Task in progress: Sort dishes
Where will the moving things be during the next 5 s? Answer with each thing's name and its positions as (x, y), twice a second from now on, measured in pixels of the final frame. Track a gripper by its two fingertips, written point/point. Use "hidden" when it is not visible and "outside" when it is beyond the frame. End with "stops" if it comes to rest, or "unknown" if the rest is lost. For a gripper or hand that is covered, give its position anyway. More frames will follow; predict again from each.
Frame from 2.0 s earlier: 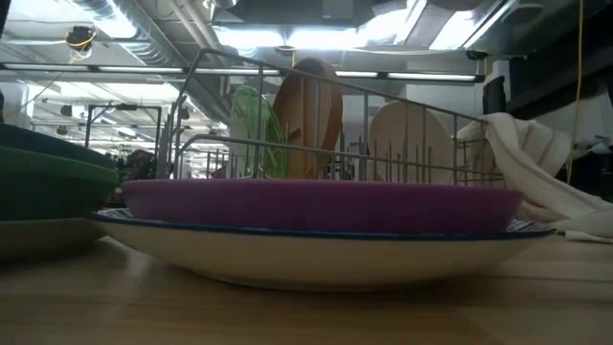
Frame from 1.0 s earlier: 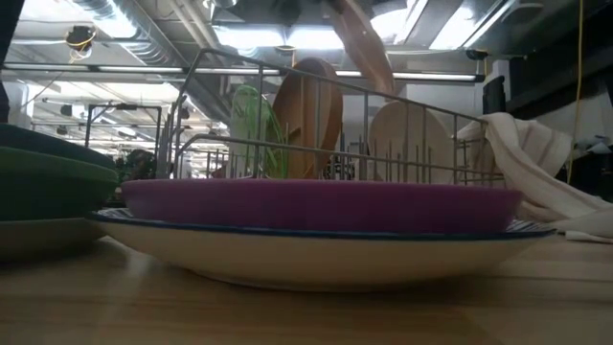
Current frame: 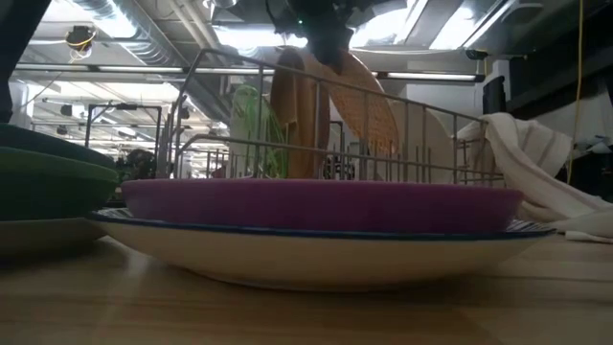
orange patterned plate: (352, 102) (355, 104) (355, 105) (351, 105) (359, 117) (367, 128) (371, 136) stops
brown wooden plate: (299, 120) (279, 119) (278, 119) (278, 119) (275, 120) stops
left gripper: (337, 76)/(344, 69) (332, 76)/(339, 70) (331, 76)/(338, 70) (329, 77)/(336, 71) (330, 81)/(339, 74) (332, 86)/(341, 78) (333, 89)/(343, 80) outside outside (170, 89)/(207, 89) (122, 131)/(173, 128)

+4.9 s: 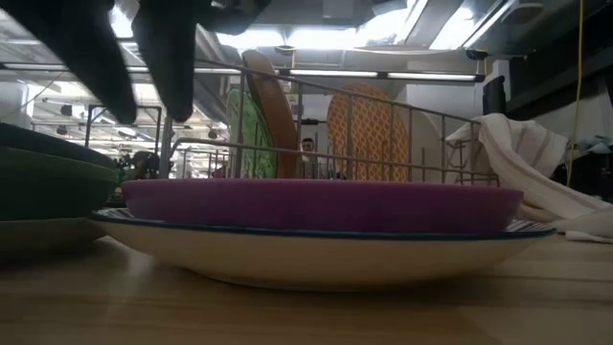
purple plate: (322, 207) (322, 207) (322, 207) (330, 207) (338, 206) (347, 206) (381, 155) (402, 73) (430, 36) (417, 33) (384, 7)
left gripper: (128, 124)/(180, 122) (98, 158)/(147, 154) (105, 161)/(152, 157) (132, 180)/(174, 173) (159, 199)/(195, 188) (186, 218)/(216, 204) (265, 165)/(278, 144) (350, 23)/(337, 11) outside outside outside

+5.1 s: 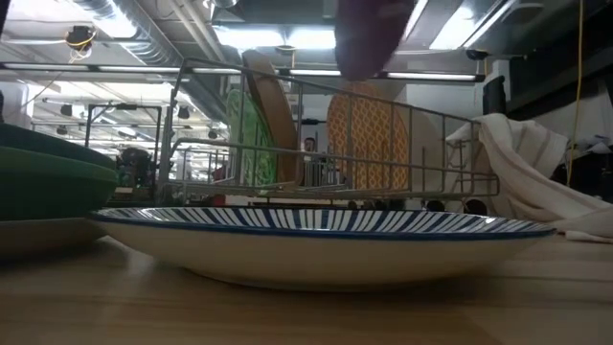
purple plate: (376, 0) (343, 5) (327, 26) (324, 58) (322, 81) (321, 93) (324, 98) (326, 99) (329, 100) (328, 111) (328, 112)
brown wooden plate: (271, 121) (271, 121) (271, 121) (271, 121) (270, 121) (266, 121) (265, 121) (262, 120) (259, 119) (256, 115) (256, 114)
left gripper: outside outside outside outside (309, 34)/(321, 26) (312, 42)/(323, 36) (312, 43)/(326, 38) (312, 44)/(328, 38) (313, 51)/(329, 34) (309, 58)/(322, 45) (310, 59)/(322, 44)

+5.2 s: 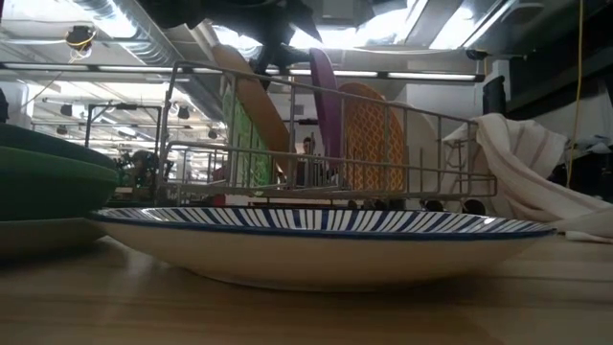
purple plate: (329, 112) (329, 109) (313, 102) (291, 92) (291, 109) (290, 128) stops
left gripper: (310, 58)/(323, 43) (312, 57)/(325, 45) (312, 55)/(325, 47) (311, 53)/(326, 45) (315, 50)/(331, 43) (321, 41)/(338, 34) outside outside (242, 73)/(252, 61) stops
right gripper: outside (337, 33)/(348, 40) (326, 55)/(335, 65) (329, 60)/(337, 70) (330, 59)/(338, 70) (334, 47)/(340, 59) (343, 37)/(346, 51) (352, 36)/(350, 53) stops

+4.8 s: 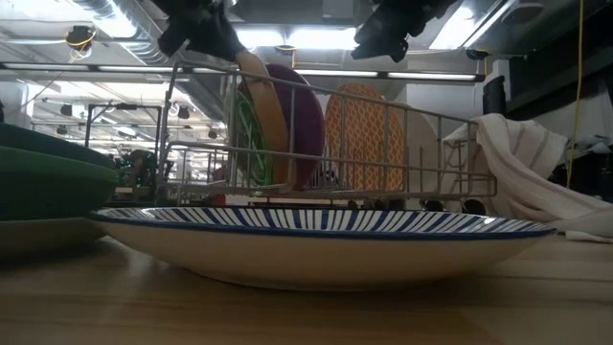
purple plate: (289, 127) (289, 127) (289, 127) (298, 104) (309, 75) (321, 66) (334, 86) (335, 99) (336, 95) (335, 87) (331, 112)
left gripper: (244, 66)/(252, 59) (239, 74)/(247, 63) (243, 72)/(253, 60) (260, 53)/(271, 41) (280, 29)/(291, 18) (297, 25)/(306, 16) (310, 51)/(315, 45) (305, 62)/(312, 55) (307, 61)/(314, 53) (312, 54)/(318, 48) (318, 73)/(325, 67)

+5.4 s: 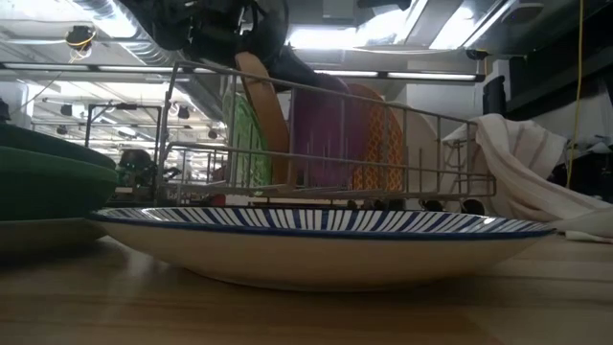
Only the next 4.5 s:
purple plate: (329, 132) (329, 132) (337, 127) (333, 129) (335, 128) (327, 129) (338, 127) (346, 128) (337, 131) (335, 130)
brown wooden plate: (264, 120) (263, 120) (262, 119) (262, 117) (261, 114) (261, 114) (258, 113) (255, 112) (255, 110) (255, 105)
gray wire dish rack: (325, 143) (325, 143) (324, 142) (324, 140) (324, 137) (324, 137) (322, 136) (321, 135) (320, 133) (319, 130)
left gripper: (323, 88)/(330, 81) (331, 90)/(338, 82) (320, 83)/(326, 75) (322, 83)/(329, 76) (321, 81)/(329, 73) (327, 84)/(336, 76) (330, 78)/(339, 69) (330, 72)/(339, 62) (330, 74)/(339, 63) (326, 57)/(335, 46)
right gripper: outside outside (343, 8)/(348, 22) (315, 50)/(320, 61) (321, 58)/(331, 67) (328, 66)/(339, 75) (332, 63)/(342, 72) stops

